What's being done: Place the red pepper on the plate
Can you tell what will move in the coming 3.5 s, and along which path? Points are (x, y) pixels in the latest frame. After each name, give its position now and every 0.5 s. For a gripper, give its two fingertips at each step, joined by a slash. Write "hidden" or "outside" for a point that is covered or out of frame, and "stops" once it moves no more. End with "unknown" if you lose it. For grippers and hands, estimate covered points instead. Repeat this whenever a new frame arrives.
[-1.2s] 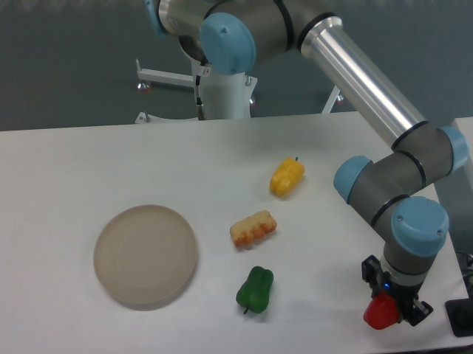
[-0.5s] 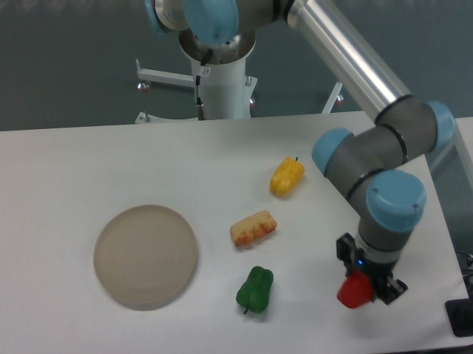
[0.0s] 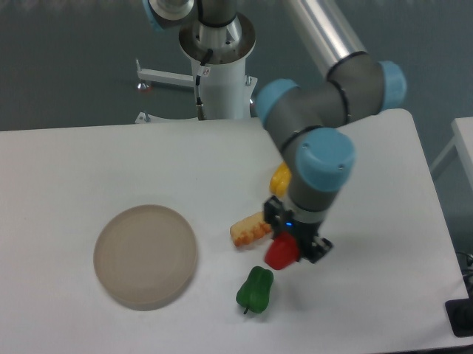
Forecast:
red pepper: (283, 250) (183, 237) (154, 235) (147, 239) (141, 243) stops
robot gripper: (274, 237)/(300, 256) (171, 229)/(198, 243) (141, 228)/(169, 240) (134, 233)/(162, 245) (127, 238)/(155, 250) (123, 238)/(157, 252) (133, 230)/(172, 248) (193, 220)/(233, 242)

